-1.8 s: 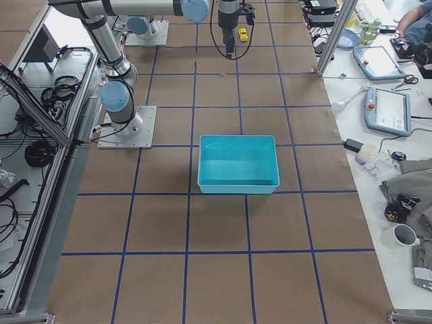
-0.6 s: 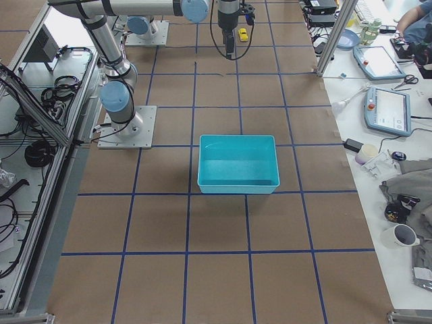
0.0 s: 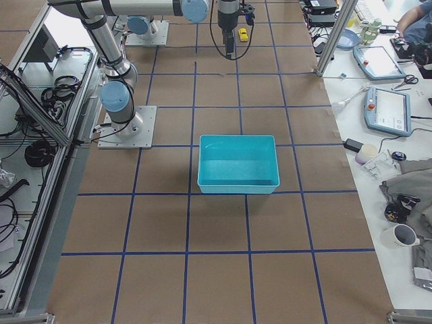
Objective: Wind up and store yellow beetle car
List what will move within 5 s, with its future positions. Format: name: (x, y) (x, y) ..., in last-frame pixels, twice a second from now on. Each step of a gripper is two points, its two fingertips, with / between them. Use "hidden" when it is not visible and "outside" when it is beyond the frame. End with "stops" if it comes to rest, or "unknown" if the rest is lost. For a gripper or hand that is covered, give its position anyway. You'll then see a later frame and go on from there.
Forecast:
robot's left gripper: outside outside outside outside outside outside outside outside outside outside outside/(238, 4)

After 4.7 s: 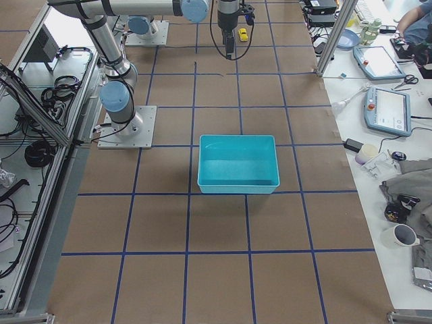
robot's left gripper: outside (248, 2)/(236, 7) (251, 15)/(237, 15) (253, 22)/(240, 22) (249, 29)/(237, 30) (249, 33)/(237, 33) (246, 36)/(238, 36) (245, 36)/(239, 36) (245, 33)/(239, 33) (244, 31)/(238, 31) (244, 30)/(237, 29)

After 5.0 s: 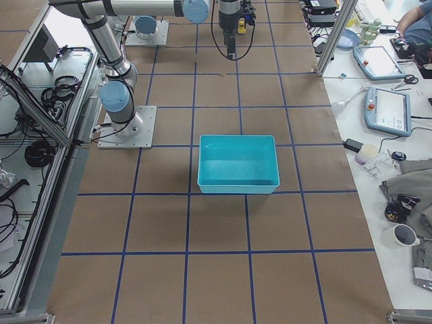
yellow toy beetle car: (242, 27) (241, 26) (241, 25) (242, 36) (245, 57) (248, 82) (252, 113) (254, 127) stops
robot's left gripper: (244, 30)/(238, 30) (243, 28)/(237, 28) (243, 26)/(237, 26) (247, 24)/(234, 24) (247, 23)/(234, 23) (248, 22)/(235, 22) (248, 22)/(235, 22) (248, 17)/(236, 20) (246, 7)/(236, 13) outside/(237, 3) outside
robot's right gripper: (227, 46)/(230, 59) (227, 46)/(229, 59) (227, 47)/(230, 60) (227, 47)/(230, 60) (227, 47)/(230, 60) (228, 48)/(231, 61) (229, 56)/(232, 68) (236, 67)/(244, 78) (240, 88)/(257, 96) (246, 103)/(264, 109) (250, 115)/(268, 118)

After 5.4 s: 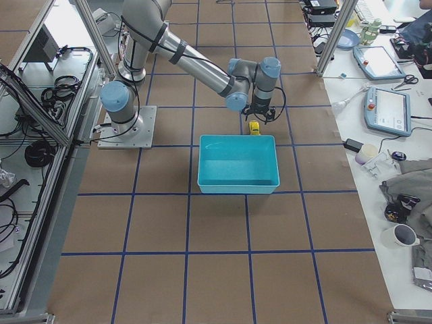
yellow toy beetle car: (254, 130) (254, 130) (254, 130) (253, 130) (252, 131) (252, 131) (251, 132) (246, 148) (240, 165) stops
robot's right gripper: (246, 121)/(264, 124) (242, 126)/(259, 130) (243, 127)/(260, 131) (246, 129)/(258, 131) (256, 123)/(264, 124) (256, 106)/(266, 108) (245, 129)/(256, 130) (240, 155)/(250, 156) (233, 164)/(243, 165) (228, 162)/(242, 164) (231, 149)/(252, 155)

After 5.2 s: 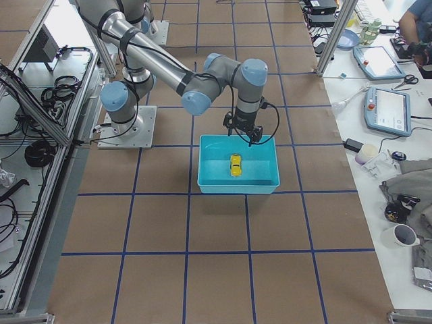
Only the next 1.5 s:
robot's right gripper: (231, 136)/(250, 145) (235, 98)/(243, 113) (241, 69)/(240, 83) (233, 47)/(233, 60)

